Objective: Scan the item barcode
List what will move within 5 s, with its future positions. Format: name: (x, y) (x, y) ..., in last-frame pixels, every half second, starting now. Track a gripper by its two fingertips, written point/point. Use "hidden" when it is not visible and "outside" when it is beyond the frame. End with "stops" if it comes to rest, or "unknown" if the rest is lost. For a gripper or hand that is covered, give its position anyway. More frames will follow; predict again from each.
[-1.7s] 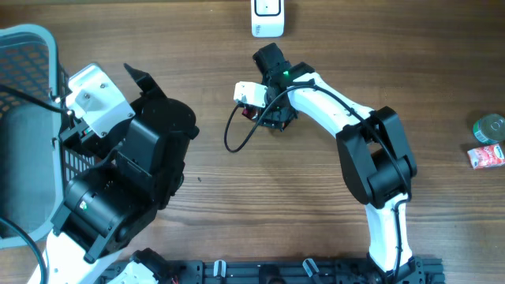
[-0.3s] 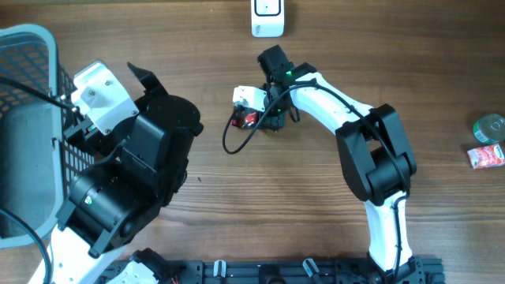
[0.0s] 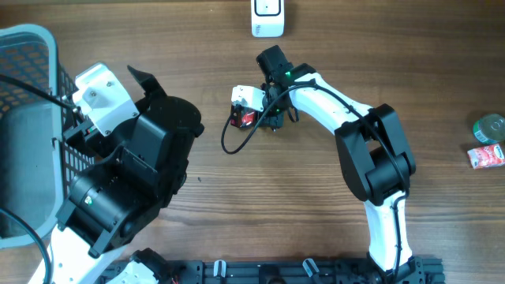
red and black packet with white printed back: (253, 118) (247, 118) (240, 118) (241, 116) (248, 94) (250, 67) (251, 60) (252, 62) (280, 48) (316, 31) (330, 21)
robot's left gripper: (74, 106)/(127, 72) (73, 107)/(127, 74) (72, 112)/(126, 80) (71, 114)/(126, 84) (73, 116)/(129, 87) (84, 118)/(139, 91) (88, 120)/(142, 93) (88, 123)/(142, 96) stops
robot's right gripper: (257, 127)/(259, 114) (249, 126)/(251, 115) (241, 130)/(243, 119) (233, 127)/(236, 121) (253, 92)/(252, 91) (246, 65)/(245, 67) (246, 58)/(246, 66) (246, 59)/(248, 69) (252, 49)/(253, 59) (316, 8)/(313, 12) (322, 19)/(319, 15)

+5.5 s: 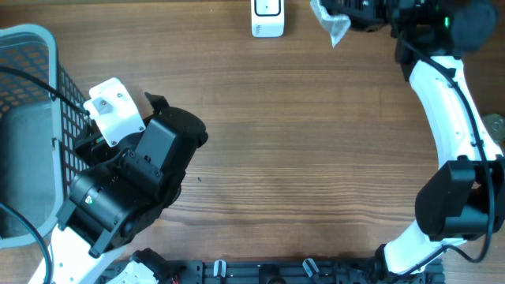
red and black packet with white printed back: (330, 17) (325, 16) (320, 17) (318, 21) (320, 21) (322, 21) (320, 18) (318, 19) (316, 20) (310, 23) (301, 28)
robot's left gripper: (91, 125)/(144, 98) (93, 126)/(145, 98) (94, 127)/(145, 97) (102, 130)/(147, 96) (111, 132)/(154, 97) (117, 129)/(161, 96) (134, 113)/(176, 80) (209, 85)/(244, 57) (218, 48)/(235, 18) (243, 41)/(253, 14) (255, 33)/outside
robot's right gripper: (319, 3)/(315, 9) (321, 1)/(318, 12) (311, 9)/(309, 24) (309, 17)/(308, 33) (309, 12)/(307, 24) (315, 20)/(313, 16) (312, 11)/(310, 15) (309, 11)/(307, 21) (309, 12)/(307, 22) (302, 17)/(301, 30) (290, 23)/(289, 36)

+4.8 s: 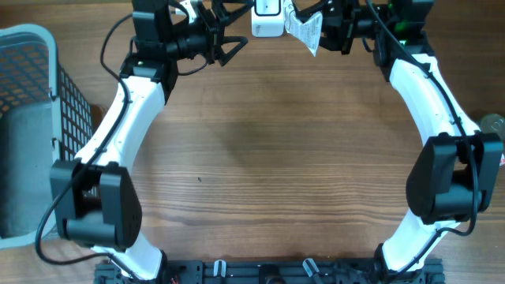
red and black packet with white printed back: (304, 27) (296, 29) (290, 31) (289, 31) (290, 31) (290, 30) (289, 29) (285, 29) (281, 28) (273, 22) (266, 19)
robot's left gripper: (247, 37)/(253, 5) (273, 24)/outside (282, 20)/outside (279, 12)/outside (270, 4)/outside (272, 22)/outside (284, 22)/outside (282, 21)/(279, 1) (277, 20)/(275, 1) (271, 17)/outside (262, 13)/outside
robot's right gripper: (296, 20)/(295, 33) (285, 25)/(284, 38) (284, 25)/(283, 38) (283, 25)/(283, 38) (283, 25)/(283, 38) (283, 23)/(283, 36) (283, 23)/(282, 36) (282, 23)/(282, 36) (282, 18)/(281, 41) (283, 12)/(282, 45) (288, 19)/(281, 29)

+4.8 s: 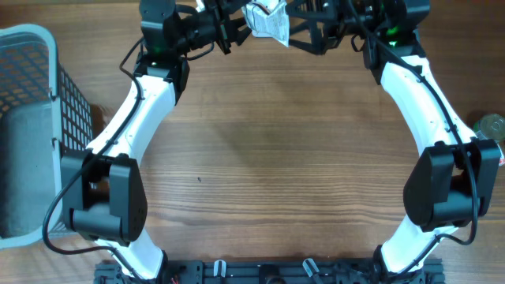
robot's right gripper: (286, 14)/(281, 38) (290, 26)/(281, 22) (283, 30)/(276, 31) (332, 8)/(324, 16) outside/(337, 15) (338, 49)/(368, 60) (361, 26)/(406, 21) (304, 56)/(333, 30) (270, 53)/(294, 26) (269, 46)/(290, 24) (268, 46)/(286, 25)

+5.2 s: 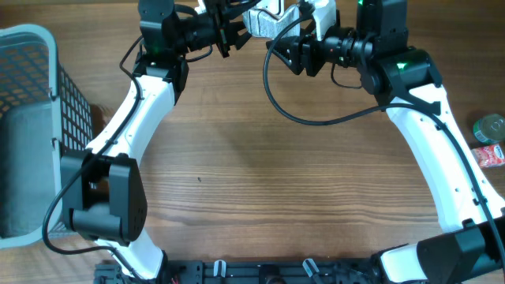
red and black packet with white printed back: (273, 22) (272, 21) (271, 22) (271, 22) (271, 22) (270, 23) (270, 27) (269, 32) (267, 34) (305, 37) (303, 58)
robot's left gripper: (264, 19)/(262, 1) (264, 19)/(262, 1) (264, 19)/(262, 2) (265, 19)/(262, 2) (265, 19)/(262, 2) (265, 20)/(263, 2) (265, 21)/(263, 4) (266, 26)/(263, 0) (262, 30)/outside (244, 10)/outside (244, 8)/outside
robot's right gripper: (268, 45)/(285, 26) (267, 39)/(283, 18) (269, 36)/(281, 21) (268, 34)/(281, 17) (268, 34)/(281, 17) (259, 32)/(272, 15) (263, 27)/(269, 20) (263, 30)/(268, 24) (264, 30)/(269, 26) (305, 31)/(306, 31) (304, 48)/(302, 50)

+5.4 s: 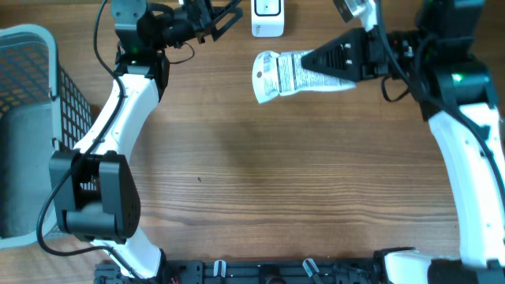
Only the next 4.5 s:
red and black packet with white printed back: (301, 74) (299, 59) (296, 44) (290, 38) (282, 34) (279, 34) hidden hidden hidden (278, 6)
robot's left gripper: (242, 11)/outside (242, 11)/outside (243, 12)/(245, 0) (238, 9)/(239, 36) outside/(159, 30) (55, 11)/(103, 4) (49, 41)/(118, 33) (20, 139)/(87, 117) (29, 170)/(93, 148) (41, 163)/(106, 149)
robot's right gripper: (303, 65)/(301, 67) (311, 81)/(309, 80) (295, 37)/(294, 36) (305, 28)/(303, 27) (279, 36)/(278, 35) (277, 38)/(281, 36) (302, 35)/(308, 31) (293, 22)/(299, 18) (288, 16)/(293, 10) (282, 21)/(285, 15)

